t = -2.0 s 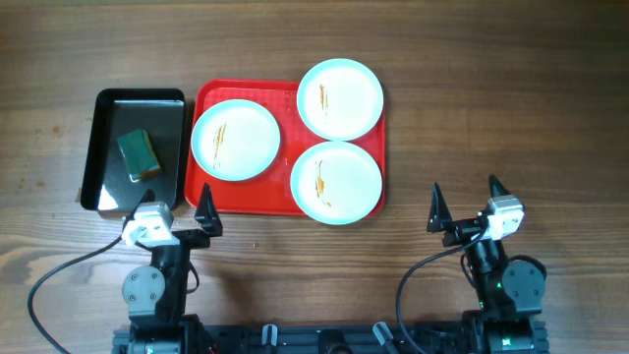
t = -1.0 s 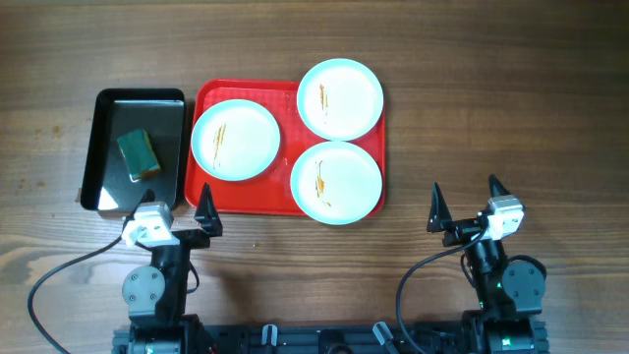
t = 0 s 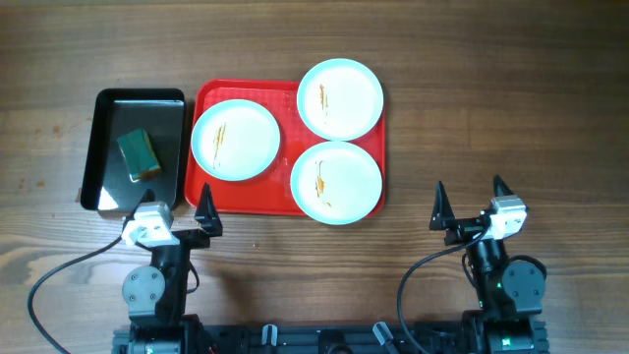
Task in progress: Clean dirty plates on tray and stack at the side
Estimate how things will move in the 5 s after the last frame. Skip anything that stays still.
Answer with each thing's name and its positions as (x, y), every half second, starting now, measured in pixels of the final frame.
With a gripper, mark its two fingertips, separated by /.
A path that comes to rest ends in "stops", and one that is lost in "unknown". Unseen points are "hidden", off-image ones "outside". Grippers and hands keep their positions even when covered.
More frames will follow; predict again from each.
robot's left gripper: (152, 190)/(203, 183) (154, 189)/(205, 183) (140, 184)/(197, 180) (122, 163)/(183, 153) (160, 141)/(210, 127) (89, 140)/(133, 108) (89, 138)/(133, 105) (101, 142)/(142, 112) (117, 150)/(152, 127) (141, 150)/(144, 148) (139, 133)/(139, 133)
robot's right gripper: (440, 182)/(493, 177) (439, 180)/(493, 172) (446, 177)/(505, 164) (434, 131)/(490, 112) (401, 102)/(445, 90) (289, 90)/(318, 89) (273, 122)/(289, 124) (280, 133)/(283, 133) stops

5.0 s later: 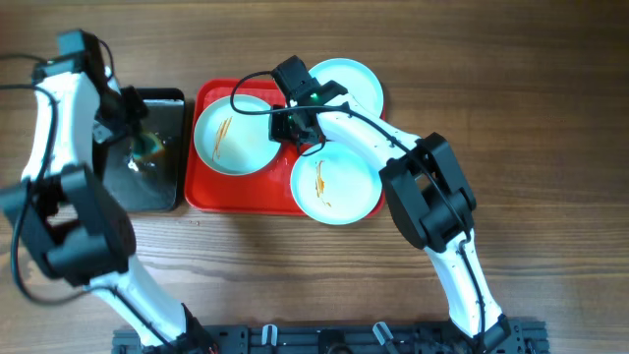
green and yellow sponge: (146, 146) (212, 129) (227, 124) (232, 148) (220, 150) (237, 131) (239, 146) (242, 146) (239, 140) (252, 138) (236, 158)
robot's left gripper: (139, 133)/(139, 133) (206, 102)/(206, 102) (230, 94)/(230, 94) (231, 147)/(232, 147) (208, 135)/(208, 135) (239, 118)/(239, 118) (213, 134)/(214, 134) (248, 111)/(248, 111) (221, 148)/(222, 148) (246, 124)/(246, 124) (232, 146)/(233, 146)

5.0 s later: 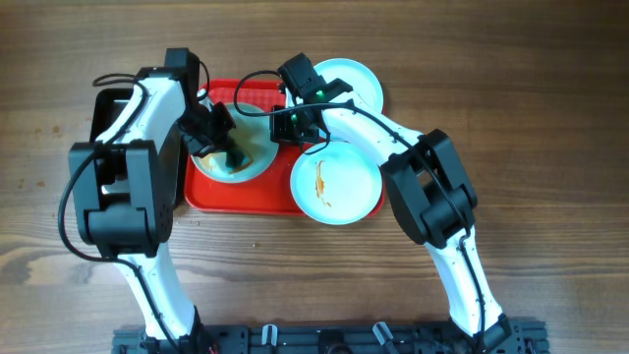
green and yellow sponge: (236, 158) (171, 119) (169, 128) (169, 130) (197, 132) (233, 135) hidden hidden hidden (171, 145) (175, 148)
light blue plate: (235, 143) (248, 140) (264, 112) (278, 83) (265, 104) (246, 139) (248, 139) (252, 135) (261, 110) (269, 84) (276, 61)
robot's left gripper: (232, 146)/(233, 146) (159, 103)/(160, 103) (156, 112)/(157, 111) (158, 115)/(158, 115) (171, 116)/(171, 115) (224, 115)/(224, 115) (221, 151)/(221, 151) (211, 107)/(211, 107) (195, 125)/(195, 125) (155, 128)/(155, 128) (160, 132)/(160, 132)
robot's right gripper: (276, 138)/(276, 138) (292, 133)/(292, 133) (311, 109)/(311, 109) (309, 89)/(309, 88) (288, 117)/(289, 117) (290, 134)/(290, 134) (291, 136)/(292, 136) (291, 143)/(292, 143) (292, 141)/(293, 141) (308, 81)/(309, 81) (295, 46)/(296, 46)

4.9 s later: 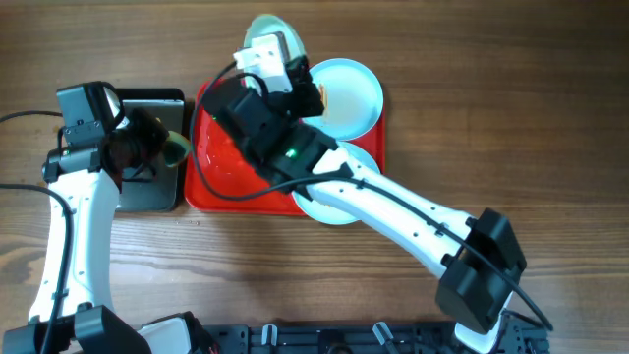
green and yellow sponge: (175, 148) (176, 148) (177, 149) (177, 152) (177, 158) (177, 164) (176, 171) (176, 171) (175, 171) (174, 165) (198, 172)
light blue plate: (275, 61) (277, 59) (299, 87) (365, 117) (412, 135) (421, 141) (429, 147) stops
light blue plate: (336, 183) (336, 183) (336, 183) (336, 183) (335, 183) (332, 183) (330, 183) (300, 200) (238, 156) (237, 155) (241, 159)
robot's left gripper: (160, 132)/(160, 132) (160, 132)/(160, 132) (160, 133)/(160, 132) (162, 137)/(162, 137) (165, 144)/(165, 144) (164, 155)/(164, 155) (166, 157)/(166, 156) (164, 153)/(165, 153) (164, 153)/(165, 153) (163, 147)/(163, 147) (194, 132)/(194, 132)
robot's right gripper: (303, 57)/(303, 57) (292, 41)/(292, 41) (293, 94)/(293, 93) (461, 95)/(461, 95) (438, 105)/(454, 112) (371, 151)/(388, 153) (369, 194)/(384, 195) (345, 191)/(346, 191) (288, 172)/(301, 173) (275, 147)/(289, 147) (281, 154)/(282, 154)

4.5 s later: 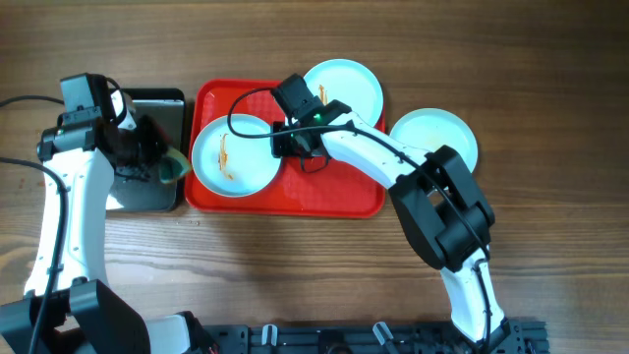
green and yellow sponge: (174, 165) (198, 172) (222, 178) (241, 178) (243, 152) (245, 148) (246, 148) (226, 192) (255, 153) (195, 133) (189, 132)
light blue plate: (237, 155) (241, 159) (245, 162) (247, 164) (245, 158) (245, 157) (245, 157) (244, 167) (245, 158) (241, 158) (257, 130)
robot's left gripper: (163, 147)/(163, 147) (194, 132)/(194, 132) (227, 127)/(227, 127) (252, 162)/(252, 162) (237, 131)/(238, 131) (249, 170)/(249, 170) (235, 135)/(235, 135) (224, 183)/(224, 183) (250, 137)/(250, 137) (178, 115)/(178, 114) (176, 121)/(176, 121)
robot's right gripper: (275, 147)/(289, 147) (281, 154)/(282, 154) (288, 157)/(289, 157) (289, 157)/(289, 157) (289, 155)/(289, 155) (285, 160)/(285, 160) (287, 157)/(288, 157) (285, 158)/(285, 158) (288, 156)/(288, 156) (283, 158)/(283, 158) (322, 108)/(322, 108)

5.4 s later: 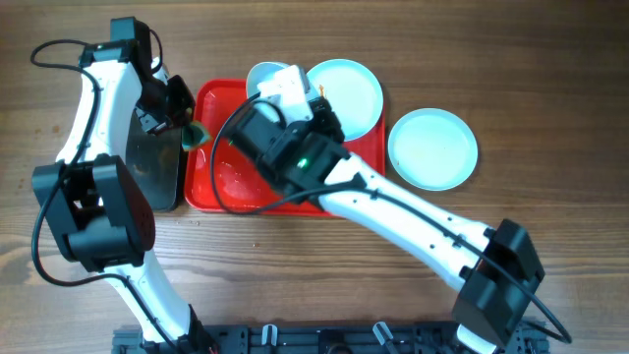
light blue plate: (275, 101) (282, 138) (297, 160) (464, 106) (463, 124) (444, 141) (430, 146) stops
light blue plate: (340, 99) (340, 99) (340, 99) (340, 99) (340, 99) (340, 99) (340, 99) (340, 100) (334, 102) (310, 118) (286, 134)
robot's right gripper: (323, 99)/(323, 99) (325, 94)/(325, 93) (339, 141)/(339, 141) (525, 120)/(526, 120) (515, 142)/(516, 143) (477, 163)/(478, 164) (398, 88)/(416, 94) (365, 113)/(375, 119) (350, 139)/(357, 142) (304, 150)/(325, 152) (325, 131)/(339, 127)

